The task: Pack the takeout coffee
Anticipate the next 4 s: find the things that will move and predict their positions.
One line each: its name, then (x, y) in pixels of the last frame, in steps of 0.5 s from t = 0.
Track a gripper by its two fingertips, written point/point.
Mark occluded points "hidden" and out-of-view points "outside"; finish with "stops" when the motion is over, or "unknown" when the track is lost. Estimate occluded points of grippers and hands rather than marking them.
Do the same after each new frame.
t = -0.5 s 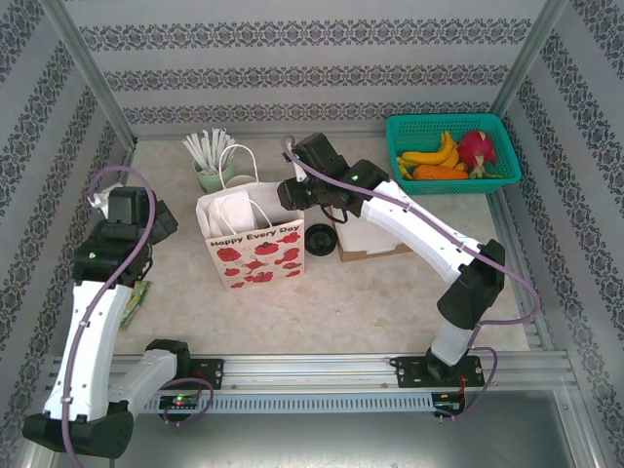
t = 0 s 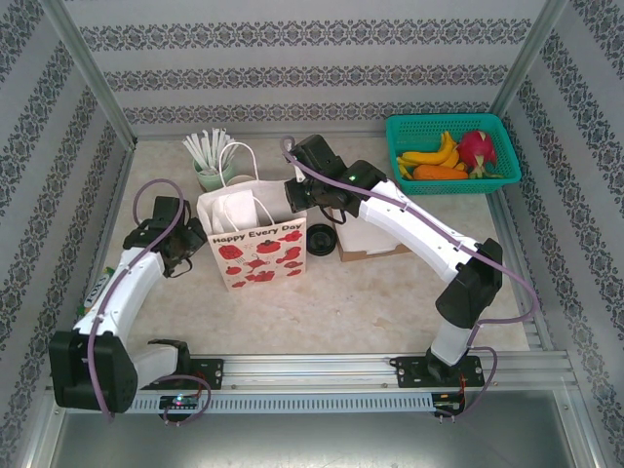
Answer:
printed paper bag: (254, 231) (265, 224) (276, 216) stops
black cup lid: (321, 240) (328, 242) (335, 244) stops
robot's left gripper: (173, 260)/(200, 235) (193, 253)/(219, 229) (203, 245)/(229, 223) (188, 232)/(217, 211) (147, 234)/(179, 211) (138, 248)/(172, 231) (173, 228)/(207, 224) stops
robot's right gripper: (293, 193)/(296, 193) (302, 190)/(303, 190) (317, 186)/(320, 186) (313, 183)/(336, 179) (364, 172)/(403, 178) (441, 204)/(473, 223) (426, 220)/(459, 231) (424, 215)/(457, 222) (406, 217)/(439, 219)

